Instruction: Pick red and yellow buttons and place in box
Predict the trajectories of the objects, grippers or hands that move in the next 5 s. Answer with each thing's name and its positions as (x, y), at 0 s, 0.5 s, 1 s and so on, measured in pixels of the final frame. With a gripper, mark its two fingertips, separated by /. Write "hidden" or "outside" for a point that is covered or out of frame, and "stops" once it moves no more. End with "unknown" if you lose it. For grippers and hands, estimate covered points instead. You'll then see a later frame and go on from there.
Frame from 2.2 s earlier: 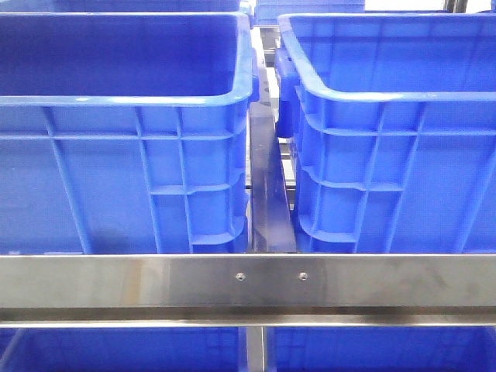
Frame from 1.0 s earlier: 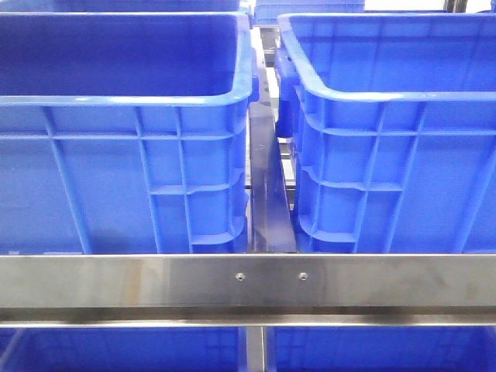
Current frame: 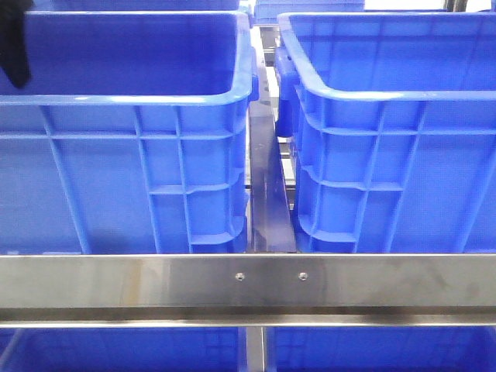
left gripper: (0, 87)/(21, 86) (0, 146)/(44, 144) (2, 157)/(38, 156) (50, 137)/(72, 134) (159, 90)/(176, 81) (268, 42)/(279, 28) stops

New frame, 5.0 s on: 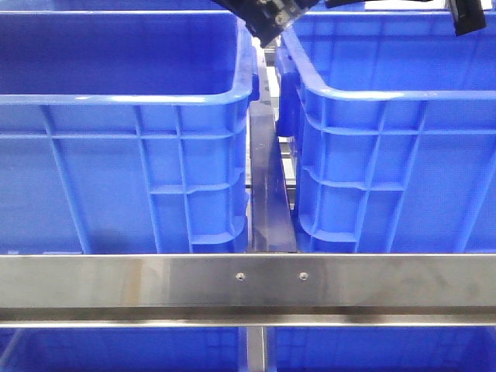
red push button: (284, 9) (331, 6) (409, 1) (405, 47) (401, 94) (401, 103) stops
left gripper: (268, 42)/(279, 28) (261, 40)/(270, 26) (250, 36)/(255, 23) (250, 36)/(255, 23) (250, 36)/(255, 23) (250, 36)/(255, 23) (250, 36)/(255, 23) (249, 36)/(254, 24) (247, 37)/(254, 25) (166, 39)/(188, 30) (63, 90)/(141, 88)
right gripper: (304, 0)/(325, 4) outside outside outside (381, 84)/(403, 86) (379, 83)/(410, 81) (376, 81)/(419, 76) outside outside outside outside

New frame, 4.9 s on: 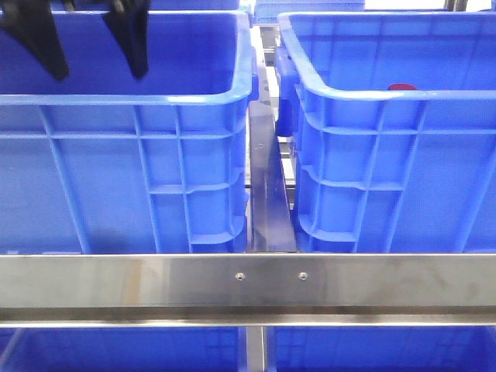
left gripper: (62, 78)/(140, 77) (65, 135)/(143, 133) (84, 146)/(127, 145) (113, 118)/(136, 113) (142, 66)/(163, 53) outside outside outside outside outside (254, 3)/(260, 0)

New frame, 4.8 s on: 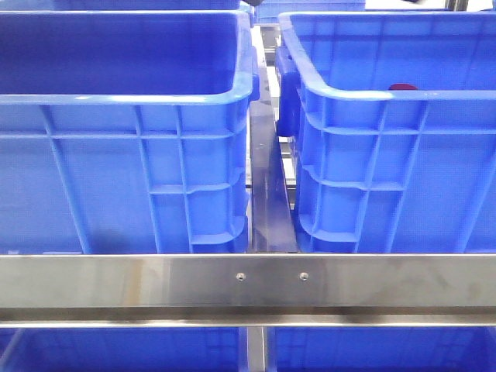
yellow push button: hidden (477, 67) (469, 86) (467, 98) hidden hidden hidden hidden hidden hidden hidden
left gripper: (254, 3)/(260, 0) (254, 3)/(260, 0) (254, 3)/(260, 0) (254, 3)/(260, 0) (254, 3)/(260, 0) outside outside outside (101, 2)/(128, 0) outside outside
right gripper: outside (460, 42)/(479, 45) (453, 65)/(473, 68) (450, 77)/(472, 80) (451, 80)/(478, 84) outside outside outside outside outside outside

